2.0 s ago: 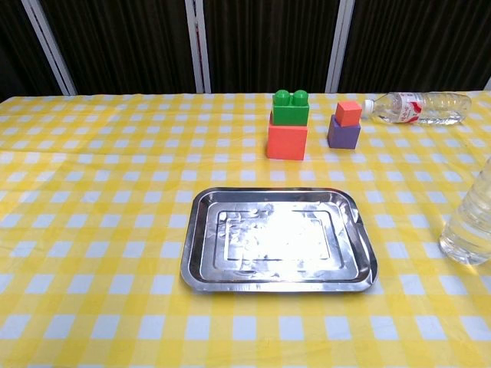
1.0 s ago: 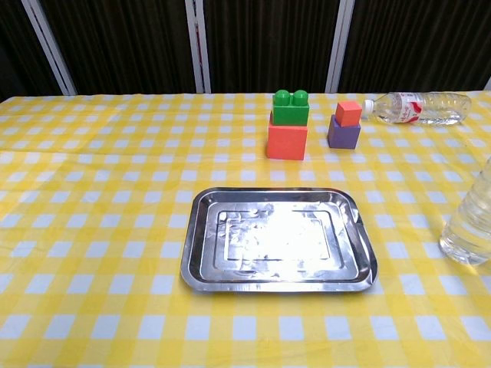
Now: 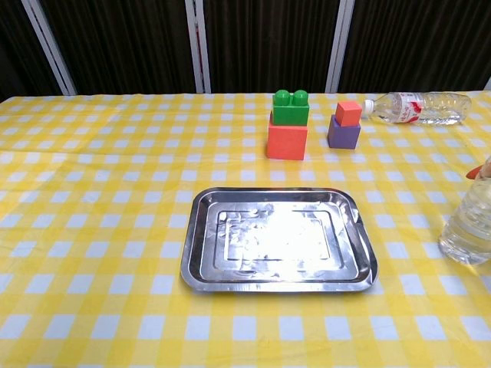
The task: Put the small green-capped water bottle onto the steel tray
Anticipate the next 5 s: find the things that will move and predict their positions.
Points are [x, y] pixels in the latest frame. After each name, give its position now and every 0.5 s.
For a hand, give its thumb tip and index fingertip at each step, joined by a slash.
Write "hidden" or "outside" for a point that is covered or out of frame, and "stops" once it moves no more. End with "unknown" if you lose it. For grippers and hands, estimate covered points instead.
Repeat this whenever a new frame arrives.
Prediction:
clear water bottle with green-and-white cap: [489, 189] [489, 184] [489, 171] [477, 144] [422, 122] [386, 102] [386, 19] [408, 92] [408, 120] [443, 0] [451, 37]
five-fingered robot hand: [489, 251]/[466, 176] [476, 235]/[454, 179] [463, 208]/[455, 177] [440, 182]/[433, 152] [382, 168]/[378, 134] [345, 149]/[348, 109] [347, 62]/[344, 28] [372, 141]/[367, 113] [371, 166]/[362, 137] [410, 0]/[397, 0] [414, 80]/[400, 61]

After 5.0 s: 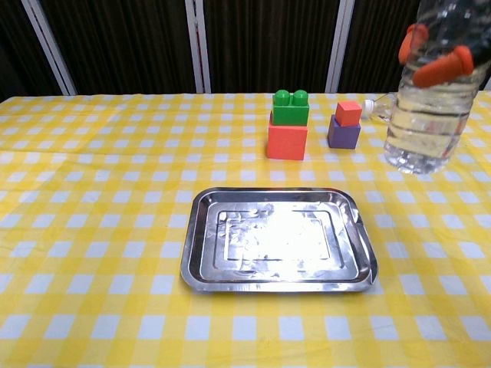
clear water bottle with green-and-white cap: [451, 37] [393, 104] [324, 104] [420, 96] [415, 118] [315, 154] [300, 159] [317, 167] [325, 184] [321, 195] [321, 196]
five-fingered robot hand: [414, 80]/[400, 61] [354, 148]/[343, 118] [281, 157]/[279, 121] [378, 138]/[375, 111] [376, 161]/[367, 131] [277, 203]/[275, 169] [262, 199]/[268, 166] [280, 203]/[287, 172] [291, 217]/[296, 186] [293, 236]/[291, 185] [335, 250]/[321, 170]

